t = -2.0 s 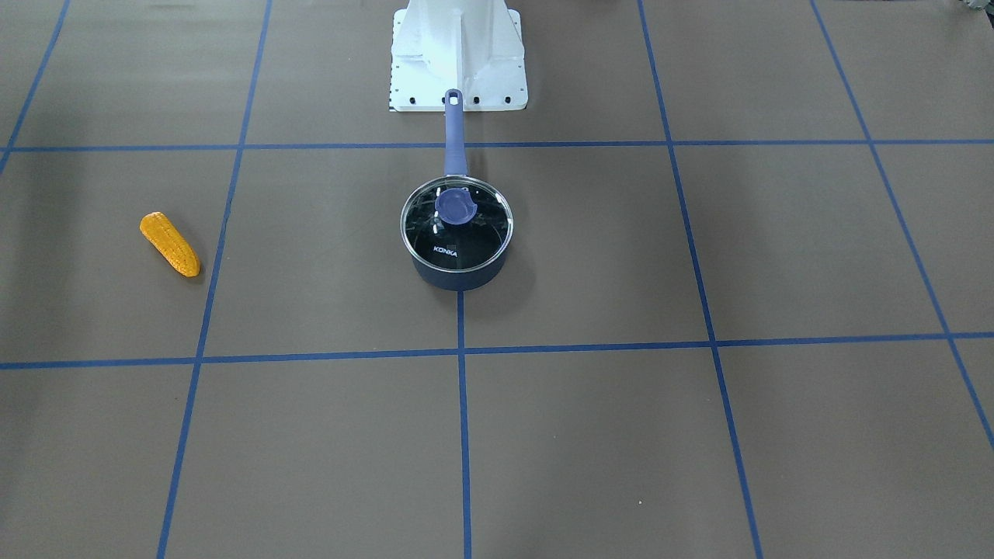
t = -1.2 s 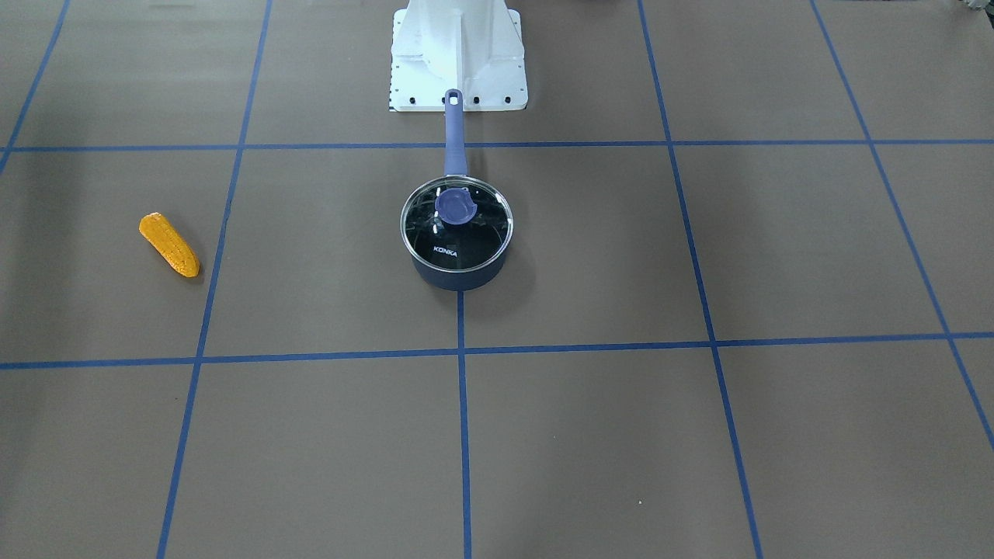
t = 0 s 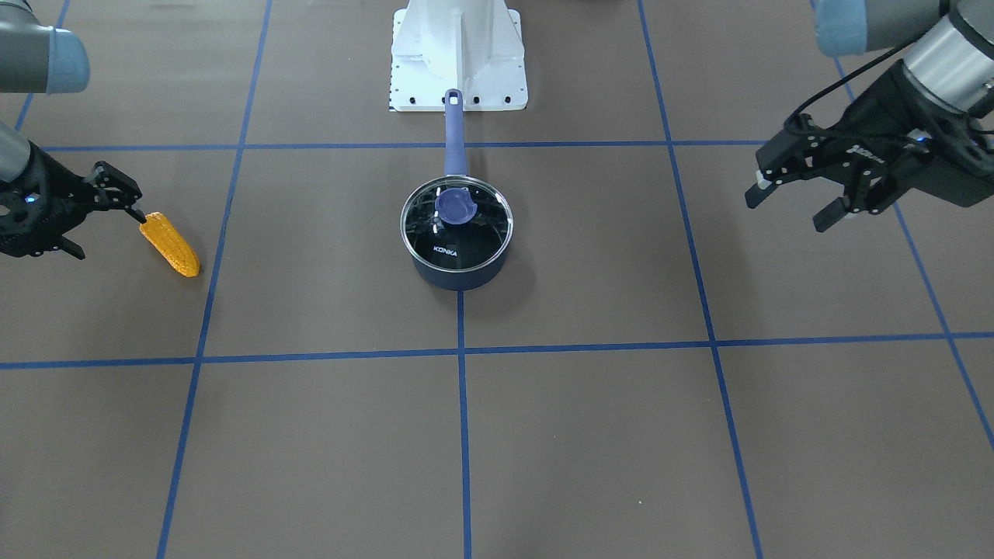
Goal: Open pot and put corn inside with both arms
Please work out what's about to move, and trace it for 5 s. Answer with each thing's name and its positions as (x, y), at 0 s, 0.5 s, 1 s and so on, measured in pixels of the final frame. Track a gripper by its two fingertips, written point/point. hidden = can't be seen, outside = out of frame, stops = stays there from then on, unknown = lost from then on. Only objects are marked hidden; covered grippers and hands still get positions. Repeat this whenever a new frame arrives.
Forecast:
yellow corn cob: (171, 244) (171, 244) (171, 244) (171, 244) (171, 244) (162, 247) (153, 251) stops
robot's left gripper: (756, 219)/(692, 199) (617, 196)/(552, 179) (570, 180)/(504, 165) (560, 177)/(494, 161) (554, 182)/(487, 166) (528, 190)/(461, 176) (498, 202)/(433, 193) (491, 222)/(427, 215) (489, 223)/(427, 216) stops
robot's right gripper: (159, 226)/(104, 258) (177, 232)/(125, 264) (192, 232)/(144, 263) (194, 234)/(153, 260) (187, 242)/(167, 256) (176, 239)/(154, 253) (170, 247)/(145, 262) stops

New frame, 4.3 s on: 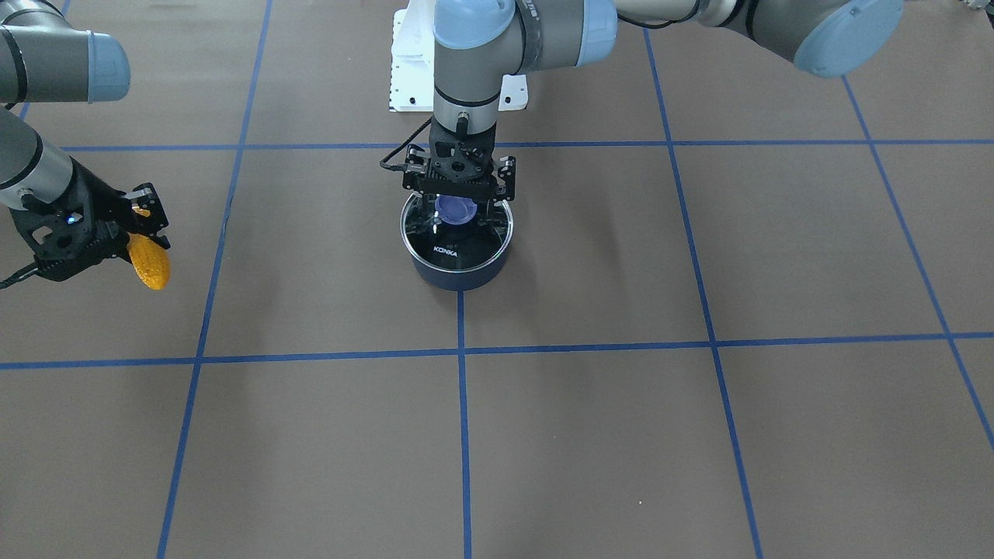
yellow corn cob: (146, 252) (147, 252) (147, 252) (152, 252) (165, 252) (216, 245) (286, 236) (376, 228) (419, 226) (441, 227) (463, 228)
glass lid with blue knob: (457, 222) (457, 222) (458, 222) (462, 219) (473, 210) (532, 213) (612, 223) (692, 241) (740, 248) (775, 250) (811, 253)
robot's left gripper: (485, 219)/(425, 212) (484, 220)/(427, 214) (478, 221)/(430, 215) (476, 222)/(434, 216) (487, 204)/(445, 197) (555, 195)/(513, 183) (643, 220)/(602, 206) (717, 239)/(678, 223) (787, 262)/(752, 244) (840, 256)/(804, 239) (849, 255)/(813, 238)
robot's right gripper: (165, 246)/(139, 260) (165, 246)/(139, 260) (166, 246)/(140, 260) (167, 246)/(141, 261) (184, 246)/(157, 260) (223, 243)/(195, 256) (315, 227)/(287, 237) (399, 224)/(371, 230) (458, 214)/(431, 220) (482, 218)/(457, 223) (479, 222)/(455, 227)

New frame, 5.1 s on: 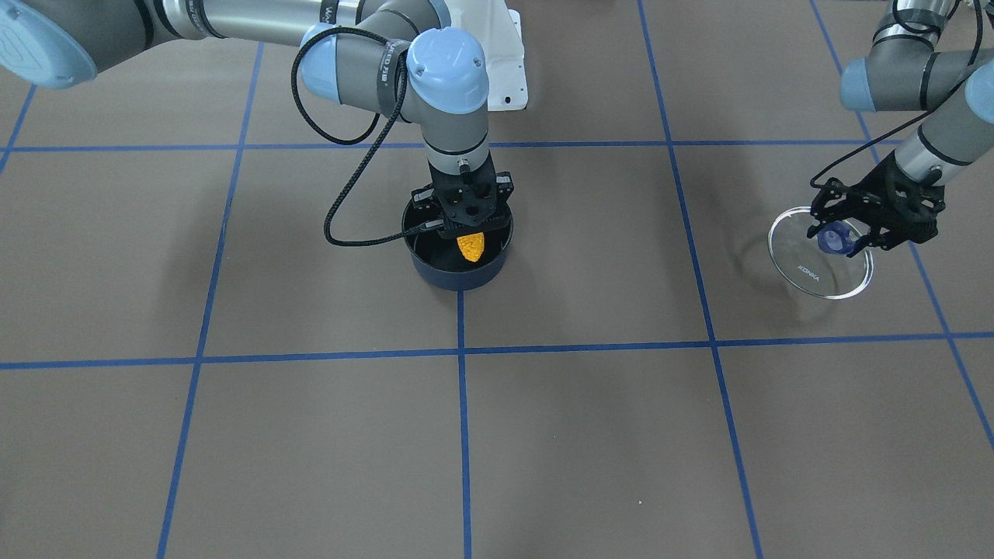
yellow corn cob: (469, 228) (463, 233) (456, 239) stops
robot's left gripper: (849, 255)/(813, 238) (849, 256)/(812, 239) (850, 258)/(814, 241) (850, 263)/(814, 247) (850, 268)/(815, 252) (850, 270)/(815, 254) (850, 272)/(813, 256) (855, 272)/(808, 249) (912, 269)/(861, 242) (992, 271)/(935, 240) outside/(980, 236)
robot's right gripper: (476, 223)/(452, 228) (482, 221)/(434, 233) (486, 225)/(431, 240) (485, 227)/(429, 242) (484, 228)/(428, 243) (484, 228)/(427, 243) (482, 230)/(426, 246) (465, 245)/(406, 261) (341, 281)/(275, 303) (121, 320)/(42, 344) outside

